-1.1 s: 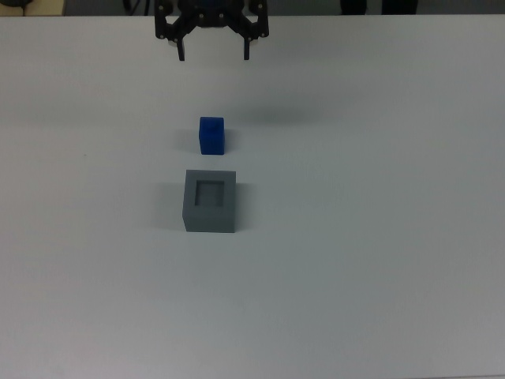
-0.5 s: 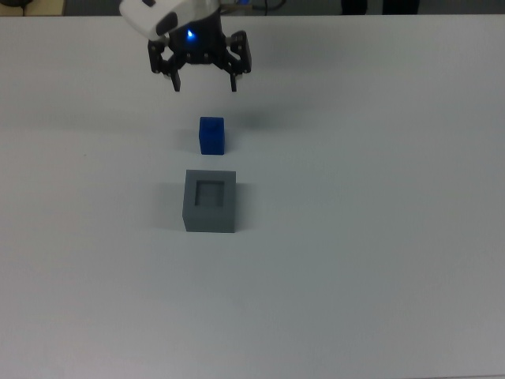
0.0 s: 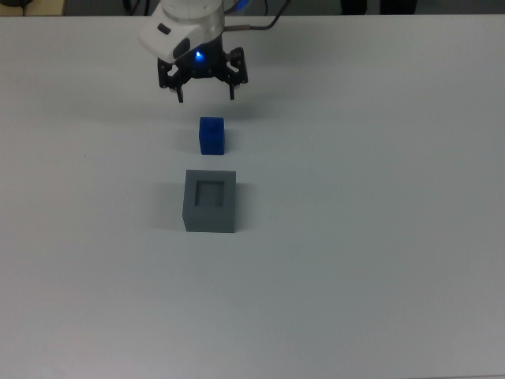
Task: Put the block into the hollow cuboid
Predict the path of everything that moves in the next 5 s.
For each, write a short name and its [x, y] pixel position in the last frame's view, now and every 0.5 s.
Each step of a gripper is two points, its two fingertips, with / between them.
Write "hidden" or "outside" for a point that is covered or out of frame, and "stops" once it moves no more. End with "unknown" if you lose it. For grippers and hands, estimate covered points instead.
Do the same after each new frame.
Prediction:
blue block: [211, 136] [211, 136] [210, 130] [204, 130] [200, 160] [206, 188] stops
gripper: [185, 100]/[232, 97] [192, 121]/[236, 117] [201, 130]/[227, 130] [194, 111]/[220, 112] [185, 164]/[213, 164] [195, 180]/[223, 179] [195, 178]/[222, 179] [193, 173]/[220, 174] [175, 145]/[227, 147] [167, 41]/[225, 45] [168, 30]/[226, 33]

